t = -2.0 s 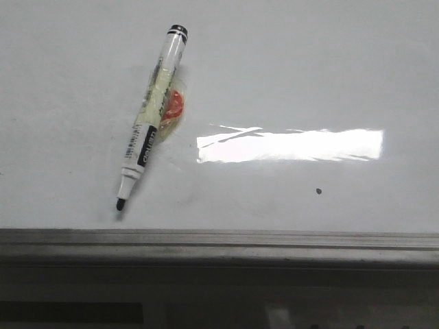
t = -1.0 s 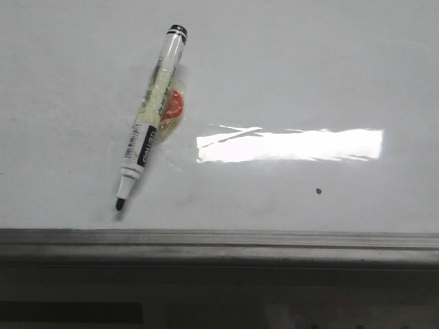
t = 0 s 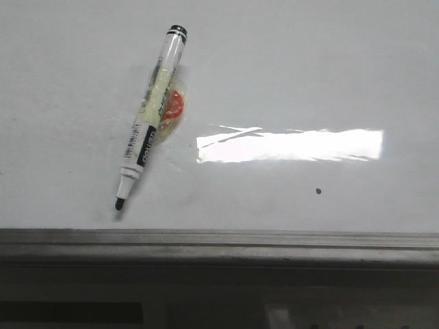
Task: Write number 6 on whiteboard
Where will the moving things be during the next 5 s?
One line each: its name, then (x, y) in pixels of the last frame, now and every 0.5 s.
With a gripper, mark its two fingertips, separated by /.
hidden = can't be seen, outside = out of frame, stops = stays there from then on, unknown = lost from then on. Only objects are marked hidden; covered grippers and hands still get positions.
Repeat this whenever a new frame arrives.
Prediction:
whiteboard marker with taped red magnet: (152, 115) (152, 115) (152, 115) (152, 115) (152, 115) (150, 115) (148, 115) (171, 120) (202, 162) (182, 209) (191, 201)
left gripper: outside outside outside outside outside (144, 146)/(105, 144) (146, 152)/(130, 151) (154, 181)/(137, 169) (176, 251)/(153, 219) (156, 299)/(134, 259) (167, 295)/(142, 252)

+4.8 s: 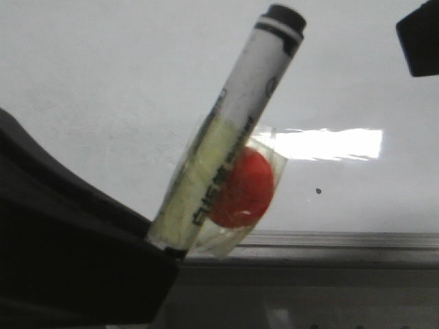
whiteboard marker with taped red magnet: (190, 202) (193, 201) (199, 209) (208, 226) (220, 198) (221, 182) (266, 132) (324, 72) (381, 12) (366, 18) (358, 20)
left gripper: (165, 295)/(141, 252) (169, 296)/(144, 251) (176, 308)/(148, 260) (183, 328)/(154, 277) (198, 304)/(165, 251) (200, 290)/(168, 239) outside outside outside outside outside
right gripper: (438, 7)/(405, 51) (388, 3)/(364, 34) (293, 4)/(296, 43) (192, 13)/(226, 78) (163, 55)/(212, 98) (187, 89)/(220, 108) outside outside outside (344, 0)/(364, 0) (344, 0)/(364, 0)

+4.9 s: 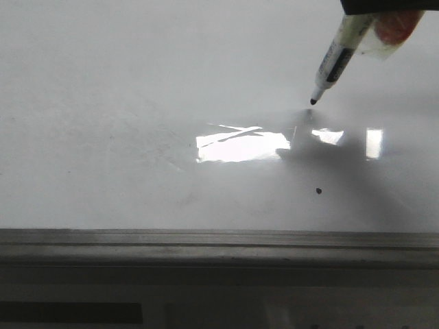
whiteboard marker with taped red magnet: (358, 23) (356, 11) (355, 0) (348, 0) (333, 0) hidden hidden hidden hidden (355, 7) (331, 11)
right gripper: (344, 0)/(364, 0) outside outside outside outside outside outside outside outside outside (318, 0)/(337, 0)

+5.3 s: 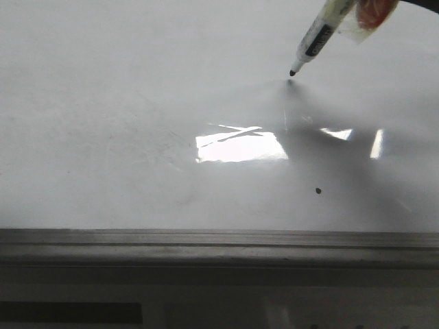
whiteboard marker with taped red magnet: (341, 3) (337, 10) (314, 73) (361, 78) (313, 54) (302, 0) hidden (357, 45) (368, 20) (377, 0) (366, 3)
left gripper: outside outside outside outside outside outside outside outside outside (12, 291)/(85, 137) (97, 279)/(121, 140)
right gripper: (329, 0)/(346, 0) (324, 0)/(341, 0) (296, 46)/(312, 29) (344, 49)/(360, 33) (294, 25)/(312, 10) outside (302, 89)/(336, 0) (350, 0)/(384, 0) outside outside outside

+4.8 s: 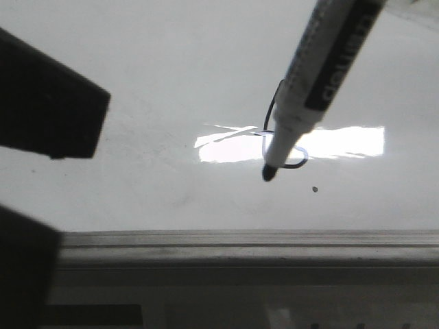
whiteboard marker with taped red magnet: (376, 0) (344, 9) (311, 21) (289, 50) (270, 76) (271, 86) (280, 99) (286, 110) (287, 117) (287, 120) (283, 117)
left gripper: (51, 278)/(102, 127) (190, 286)/(161, 167) (271, 325)/(207, 183) (278, 282)/(219, 179) (284, 243)/(229, 175) (291, 265)/(223, 174) (302, 277)/(228, 169) (312, 285)/(233, 162) (315, 275)/(239, 156) (300, 242)/(246, 168) (293, 233)/(245, 169)
right gripper: outside outside outside outside (225, 0)/(268, 0) (226, 5)/(268, 1) (232, 21)/(276, 14) (237, 33)/(281, 25) (239, 38)/(283, 31) (243, 44)/(286, 35) (231, 67)/(296, 36)

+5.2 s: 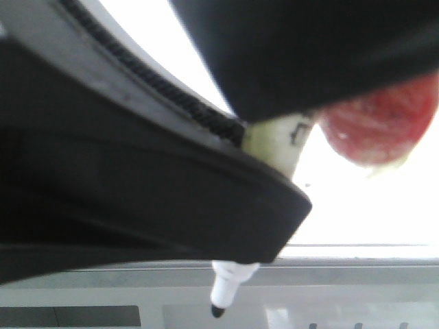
whiteboard marker with taped red magnet: (283, 117) (232, 42) (192, 59) (197, 98) (204, 109) (204, 108) (208, 108) stops
left gripper: (292, 232)/(244, 168) (245, 102)/(213, 88) (207, 111)/(179, 100) (211, 137)/(183, 129) (222, 134)/(192, 136) (222, 134)/(191, 136) (240, 107)/(176, 125) (245, 87)/(158, 116) outside outside outside

